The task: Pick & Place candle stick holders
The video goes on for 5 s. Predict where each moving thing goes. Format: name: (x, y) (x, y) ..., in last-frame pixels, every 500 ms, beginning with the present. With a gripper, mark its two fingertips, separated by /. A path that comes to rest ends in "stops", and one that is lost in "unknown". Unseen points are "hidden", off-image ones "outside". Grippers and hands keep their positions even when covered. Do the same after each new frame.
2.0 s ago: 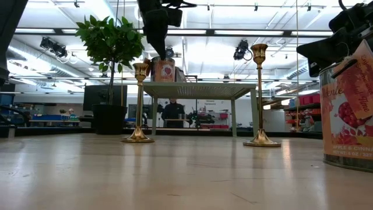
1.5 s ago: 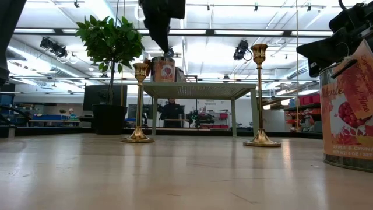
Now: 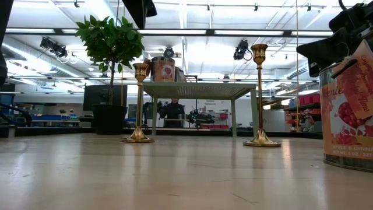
robot's left gripper: (144, 32)/(144, 31) (134, 25)/(134, 24) (119, 43)/(119, 42) (114, 73)/(113, 73) (106, 85)/(105, 84) (107, 101)/(107, 101) (109, 113)/(109, 113) (120, 109)/(118, 109) (125, 107)/(120, 106) (136, 102)/(131, 99) (142, 99)/(138, 95)

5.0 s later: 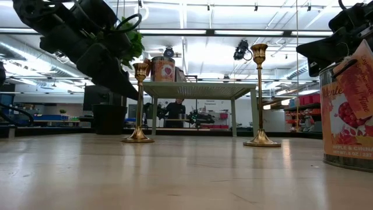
short gold candlestick holder: (139, 104) (139, 104) (139, 104) (139, 104) (139, 104) (139, 104) (139, 104) (140, 102) (142, 100) (152, 86) (168, 63)
robot's left gripper: (142, 99)/(138, 95) (148, 104)/(145, 101) (147, 105)/(146, 102) (147, 104)/(146, 102) (147, 104)/(146, 103) (147, 104)/(146, 103) (147, 103)/(146, 103) (147, 103)/(146, 103) (147, 103)/(147, 103) (156, 91)/(156, 90) (178, 52)/(178, 51)

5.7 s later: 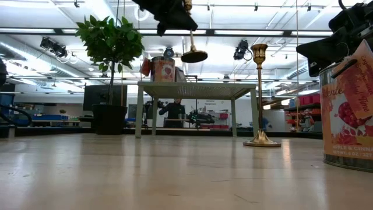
short gold candlestick holder: (191, 32) (206, 30) (207, 33) (208, 43) (206, 54) (204, 58) (204, 58) (205, 58) stops
robot's left gripper: (196, 29)/(197, 28) (211, 28)/(211, 27) (212, 30)/(213, 29) (212, 40)/(212, 39) (211, 57)/(212, 56) (208, 60)/(209, 59) (208, 60)/(209, 59) (210, 59)/(211, 58) (213, 63)/(214, 62) (212, 65)/(214, 64) (209, 67)/(215, 63)

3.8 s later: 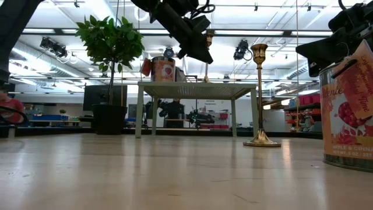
robot's left gripper: (211, 62)/(212, 62) (212, 65)/(213, 63) (209, 67)/(214, 64) (207, 68)/(214, 63) (199, 55)/(204, 50) (185, 47)/(188, 41) (180, 41)/(181, 38) (180, 40)/(181, 40) (181, 40)/(181, 39) (180, 46)/(180, 46) (165, 47)/(165, 47)

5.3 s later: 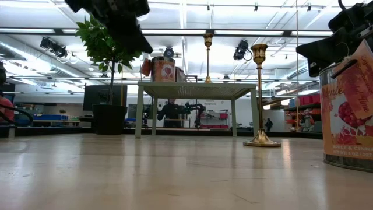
robot's left gripper: (153, 51)/(153, 51) (137, 49)/(137, 49) (129, 48)/(129, 48) (115, 58)/(115, 58) (108, 67)/(108, 67) (104, 72)/(104, 72) (98, 73)/(98, 73) (95, 67)/(95, 67) (92, 57)/(92, 57) (90, 49)/(90, 49) (89, 48)/(89, 48)

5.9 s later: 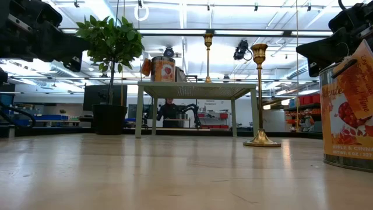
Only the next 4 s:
robot's right gripper: (299, 49)/(298, 49) (299, 49)/(298, 49) (299, 49)/(298, 49) (298, 49)/(298, 49) (298, 45)/(298, 45) (297, 41)/(297, 41) (299, 28)/(298, 28) (301, 17)/(301, 17) (298, 5)/(298, 5)

